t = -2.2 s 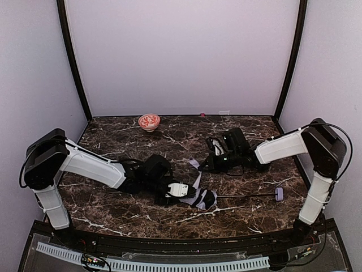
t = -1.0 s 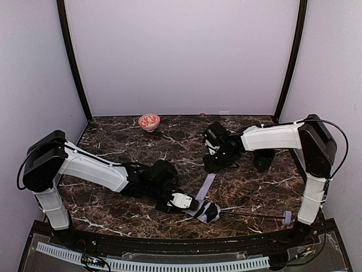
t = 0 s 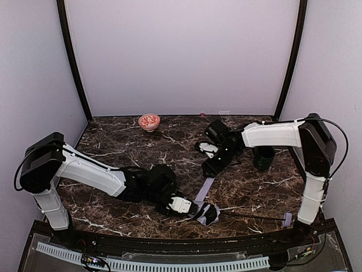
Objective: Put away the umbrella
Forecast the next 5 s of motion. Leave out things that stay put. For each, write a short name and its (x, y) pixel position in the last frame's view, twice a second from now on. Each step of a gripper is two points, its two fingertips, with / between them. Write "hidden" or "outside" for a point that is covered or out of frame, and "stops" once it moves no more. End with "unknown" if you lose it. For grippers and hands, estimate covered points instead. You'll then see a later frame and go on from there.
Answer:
lavender folding umbrella: (213, 212) (213, 212) (212, 211) (210, 209) (210, 200) (211, 192) (208, 191) (206, 192) (205, 192) (204, 189) (203, 187)
left gripper: (190, 203)/(182, 215) (190, 203)/(182, 215) (189, 203)/(182, 214) (188, 201)/(180, 214) (190, 193)/(182, 205) (187, 187)/(185, 199) (183, 189)/(184, 200) (182, 188)/(182, 199) (180, 187)/(177, 196) (178, 185)/(177, 195) (175, 182)/(177, 194)
right gripper: (205, 174)/(212, 177) (207, 178)/(212, 182) (207, 172)/(212, 175) (207, 162)/(212, 166) (205, 156)/(210, 160) (203, 161)/(207, 164) (198, 185)/(201, 189) (189, 200)/(193, 204) (180, 203)/(184, 207) (189, 188)/(194, 192) (200, 172)/(206, 177)

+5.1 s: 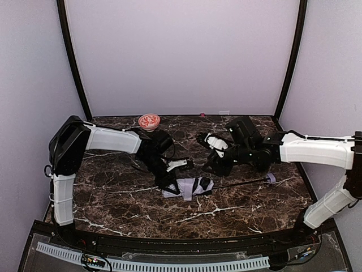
lavender folding umbrella: (203, 186) (201, 188) (199, 189) (199, 189) (199, 189) (199, 189) (199, 189) (198, 189) (195, 180) (204, 131) (209, 86)
left gripper: (175, 182)/(178, 194) (172, 183)/(175, 194) (169, 184)/(172, 196) (164, 186)/(167, 197) (156, 180)/(157, 191) (148, 160)/(138, 172) (149, 163)/(139, 174) (150, 166)/(140, 176) (147, 164)/(138, 174) (143, 160)/(134, 172) (142, 160)/(133, 172)
right gripper: (203, 167)/(209, 172) (194, 180)/(206, 184) (188, 193)/(200, 196) (190, 194)/(201, 196) (189, 191)/(201, 195) (181, 183)/(199, 194) (182, 187)/(192, 198) (182, 189)/(186, 200) (180, 175)/(182, 186) (192, 129)/(199, 133) (199, 83)/(215, 80)

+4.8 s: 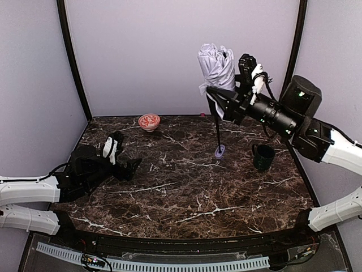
lavender folding umbrella: (218, 88) (201, 80) (213, 15) (202, 139) (194, 135) (200, 126) (204, 156) (205, 179) (205, 181) (203, 181) (190, 174)
left gripper: (141, 159)/(133, 172) (142, 160)/(134, 172) (143, 160)/(134, 172) (144, 162)/(134, 173) (145, 164)/(136, 175) (149, 165)/(139, 176) (155, 170)/(144, 180) (158, 174)/(146, 182) (157, 175)/(145, 184) stops
right gripper: (207, 90)/(222, 87) (192, 72)/(208, 69) (216, 10)/(225, 7) (197, 144)/(209, 141) (188, 144)/(200, 141) (194, 134)/(206, 130) (201, 162)/(212, 159) (204, 183)/(215, 182) (208, 179)/(218, 178) (207, 190)/(216, 190) (188, 186)/(195, 177)

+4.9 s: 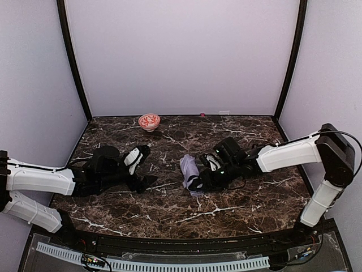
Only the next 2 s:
lavender folding umbrella: (191, 175) (184, 170) stops
left gripper: (158, 178)/(146, 186) (157, 175)/(145, 183) (133, 160)/(128, 171) (98, 139)/(102, 152) (95, 154)/(99, 168)
right gripper: (189, 187)/(196, 178) (179, 176)/(189, 165) (218, 153)/(225, 149) (284, 124)/(284, 134) (291, 139)/(286, 150)

